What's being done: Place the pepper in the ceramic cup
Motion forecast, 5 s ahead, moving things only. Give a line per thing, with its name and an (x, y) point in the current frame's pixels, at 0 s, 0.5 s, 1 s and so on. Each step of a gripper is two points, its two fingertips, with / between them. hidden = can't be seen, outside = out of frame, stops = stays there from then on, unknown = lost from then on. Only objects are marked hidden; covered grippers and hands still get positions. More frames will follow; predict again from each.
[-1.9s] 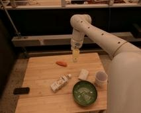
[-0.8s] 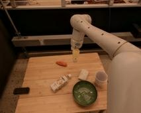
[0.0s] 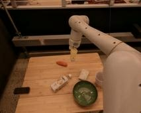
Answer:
robot's right gripper: (71, 50)/(73, 60) (69, 49)/(72, 60) (68, 50)/(70, 61) (67, 52)/(69, 62) (66, 54)/(68, 64) (65, 56)/(68, 66) (65, 57)/(67, 67) (64, 57)/(67, 67) (63, 57)/(65, 67) (61, 58)/(62, 68) (64, 57)/(64, 67)

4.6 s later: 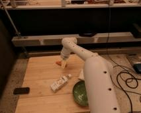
orange-red pepper: (61, 64) (61, 63) (61, 62) (61, 62) (61, 61) (61, 60) (61, 60) (61, 59) (63, 57) (64, 56) (70, 53)
robot's right gripper: (61, 58)/(62, 68) (64, 57)/(65, 67) (64, 59)/(65, 68) (64, 60)/(64, 68) (64, 62)/(64, 66) (64, 61)/(64, 62) (65, 59)/(65, 61) (65, 56)/(66, 62) (67, 56)/(67, 58) (68, 55)/(68, 57) (73, 53)/(73, 54)

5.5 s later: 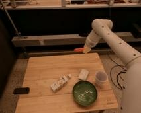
orange-red pepper: (81, 50) (97, 51) (114, 56) (116, 59) (118, 63) (119, 66) (121, 69) (118, 69) (114, 68) (110, 69) (109, 69)
robot's right gripper: (85, 50)/(84, 52) (102, 51)/(101, 53) (120, 58)/(118, 60) (135, 70)/(133, 71) (136, 73)/(131, 77) (132, 72)/(130, 74) (128, 72)/(125, 74) (123, 71)/(121, 74) (120, 70)/(118, 73) (116, 70)/(113, 74) (113, 70)/(111, 74)

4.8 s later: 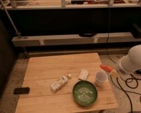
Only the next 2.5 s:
orange-red pepper: (108, 69) (110, 70) (111, 72) (111, 74) (110, 75) (110, 77)
robot's right gripper: (114, 70)/(112, 74) (115, 71)/(113, 74) (118, 73)/(116, 76) (117, 75)/(116, 78) (116, 76)/(115, 79) (116, 77)/(115, 80)

